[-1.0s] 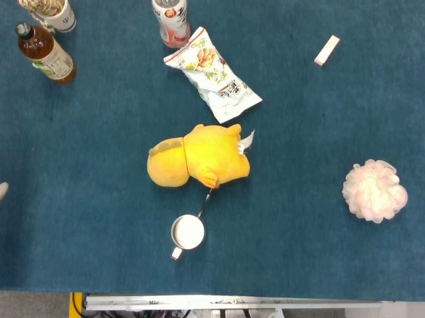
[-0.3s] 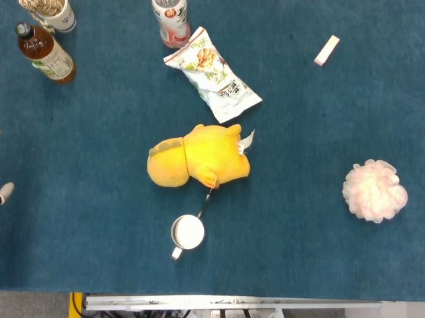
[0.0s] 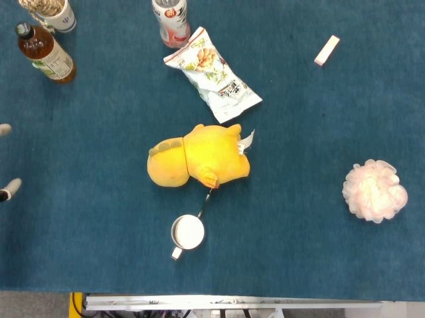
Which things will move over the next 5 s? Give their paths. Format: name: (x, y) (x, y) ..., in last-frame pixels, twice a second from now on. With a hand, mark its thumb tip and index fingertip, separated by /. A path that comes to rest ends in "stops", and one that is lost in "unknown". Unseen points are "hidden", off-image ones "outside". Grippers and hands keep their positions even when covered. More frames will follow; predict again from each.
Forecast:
five-fingered robot hand: (20, 180)/(10, 128) (62, 169)/(64, 113) (135, 176)/(145, 115) (178, 165)/(193, 112) (211, 161)/(225, 116) (237, 159)/(247, 119) (249, 166)/(258, 125) (224, 172)/(234, 127) (247, 159)/(256, 118) (260, 163)/(268, 121) (256, 166)/(262, 125)

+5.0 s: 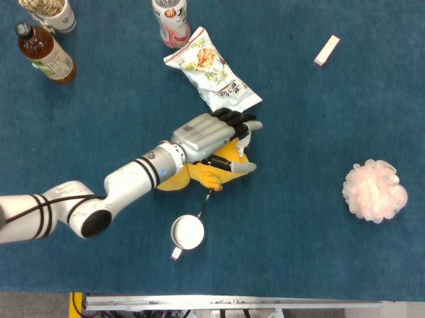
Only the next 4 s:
five-fingered robot hand: (256, 166)/(262, 125) (261, 161)/(267, 119) (271, 162)/(275, 120) (252, 163)/(255, 119) (263, 170)/(267, 126) (262, 170)/(265, 125) (231, 150)/(231, 101) (172, 149)/(171, 90) (101, 153)/(86, 81)

